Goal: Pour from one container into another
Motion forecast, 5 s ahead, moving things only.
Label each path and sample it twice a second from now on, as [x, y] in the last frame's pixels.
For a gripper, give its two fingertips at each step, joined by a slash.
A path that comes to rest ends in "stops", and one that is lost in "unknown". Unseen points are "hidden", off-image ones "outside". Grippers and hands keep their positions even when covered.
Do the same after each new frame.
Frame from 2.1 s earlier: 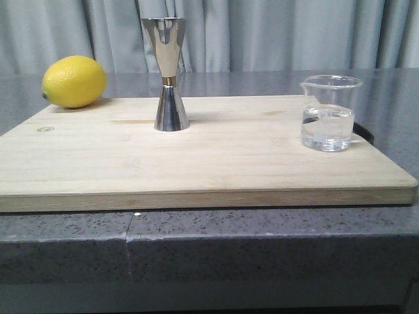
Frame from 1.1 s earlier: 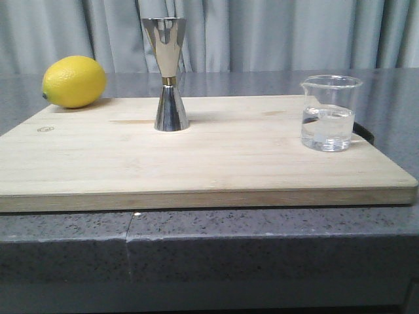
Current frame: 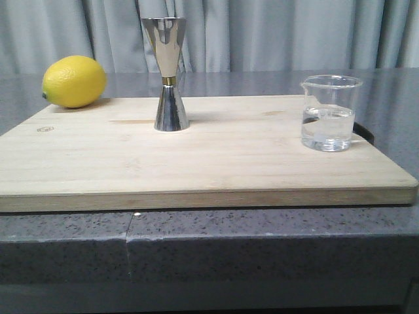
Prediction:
steel double-cone jigger: [168, 75] [168, 75] [168, 75] [168, 75] [168, 75] [168, 75] [168, 75] [168, 75] [169, 74] [175, 52] [182, 22]
robot's left gripper: outside outside outside outside [62, 63]/[101, 64] [121, 79]/[160, 83] [156, 71]/[193, 73] [173, 87]/[207, 90] [184, 84]/[196, 85] [183, 69]/[193, 70] [197, 26]/[208, 25]
robot's right gripper: outside outside outside outside outside [406, 108]/outside [406, 105]/outside [405, 102]/outside [403, 103]/outside [374, 103]/outside [336, 114]/[380, 104]

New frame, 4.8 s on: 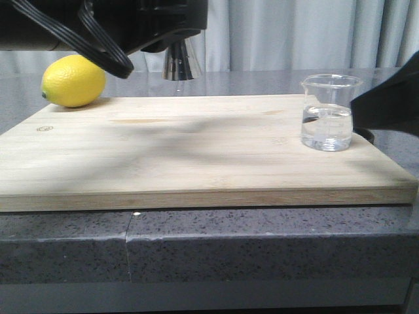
steel double-cone jigger: [179, 21] [186, 23] [186, 23] [187, 24] [192, 29] [199, 34] [208, 37] [204, 34] stops
small glass beaker: [329, 113] [329, 113] [329, 113] [322, 102] [297, 44] [282, 9] hidden hidden hidden hidden hidden
robot's left gripper: [190, 25]/[200, 24] [197, 27]/[208, 26] [197, 27]/[208, 26] [197, 27]/[208, 26] [202, 37]/[213, 36] [214, 44]/[226, 43] [225, 49]/[237, 48] [221, 40]/[232, 39] stops
robot's right gripper: [362, 108]/[408, 100] [312, 113]/[355, 101] [294, 115]/[336, 103] [298, 110]/[328, 101] [282, 56]/[313, 48] outside outside outside outside outside outside

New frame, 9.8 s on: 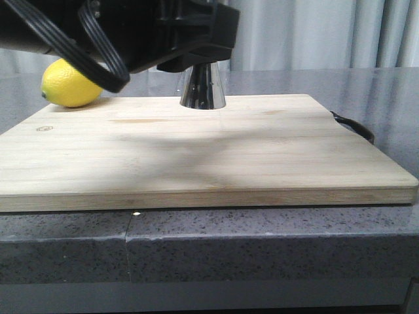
steel double-cone jigger: [202, 37] [202, 37] [202, 38] [202, 38] [202, 39] [202, 39] [202, 39] [164, 34] [134, 55] [107, 82] [100, 83]
small glass beaker: hidden [311, 13] [302, 43] [284, 73] [272, 85] [274, 87] stops
robot's left gripper: [220, 46]/[231, 46] [220, 46]/[231, 46] [219, 46]/[231, 46] [219, 47]/[231, 47] [219, 47]/[231, 47] [219, 47]/[231, 47] [219, 47]/[231, 47] [182, 45]/[193, 45] [139, 67]/[148, 68] [124, 90]/[134, 91] [117, 90]/[127, 91]
robot's right gripper: outside outside [284, 56]/[310, 45] [259, 80]/[283, 71] [254, 87]/[278, 78] [251, 89]/[279, 78] [247, 66]/[281, 54] outside outside outside outside

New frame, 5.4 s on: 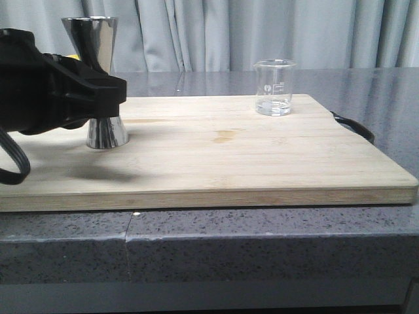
robot's left gripper: [115, 90]/[125, 91] [112, 90]/[126, 90] [105, 88]/[135, 90] [96, 95]/[127, 97] [69, 74]/[101, 73] outside outside outside outside outside outside

